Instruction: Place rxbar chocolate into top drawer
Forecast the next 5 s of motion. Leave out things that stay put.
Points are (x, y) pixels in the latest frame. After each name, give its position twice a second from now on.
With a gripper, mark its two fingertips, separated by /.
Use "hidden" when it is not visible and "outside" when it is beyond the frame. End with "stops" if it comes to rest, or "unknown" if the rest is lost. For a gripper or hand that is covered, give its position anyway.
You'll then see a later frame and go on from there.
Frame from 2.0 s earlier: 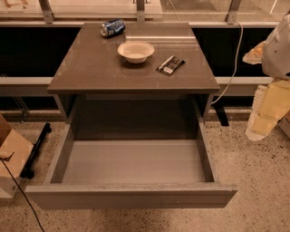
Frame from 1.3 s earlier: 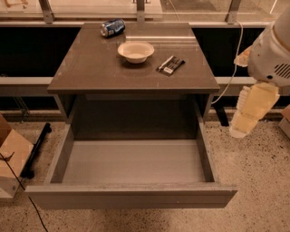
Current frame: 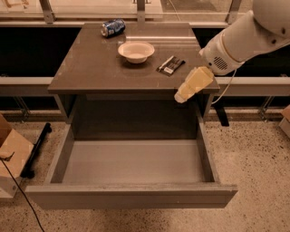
robot gripper: (178, 99)/(200, 53) (170, 92)/(193, 51) (162, 85)/(187, 49) (156, 80)/(181, 47) (153, 79)/(178, 48) (150, 78)/(175, 49) (150, 75)/(175, 48) (152, 73)/(177, 48) (155, 71)/(175, 51) (157, 70)/(172, 56) (160, 68)/(168, 60)

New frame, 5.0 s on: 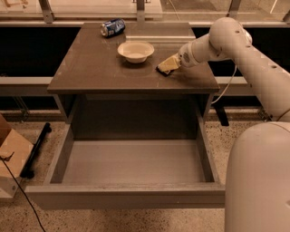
black rxbar chocolate bar: (169, 66) (168, 65) (165, 66) (165, 76) (169, 98) (172, 122) (175, 148) (176, 153) (176, 159) (176, 159) (175, 161)
robot gripper: (160, 68)/(168, 60) (159, 67)/(165, 61) (157, 68)/(162, 62) (158, 79)/(163, 71) (161, 104)/(166, 95) (165, 128)/(169, 118) (168, 151)/(172, 143) (169, 156)/(172, 148) (169, 161)/(173, 154) (169, 162)/(173, 153) (166, 166)/(181, 149)

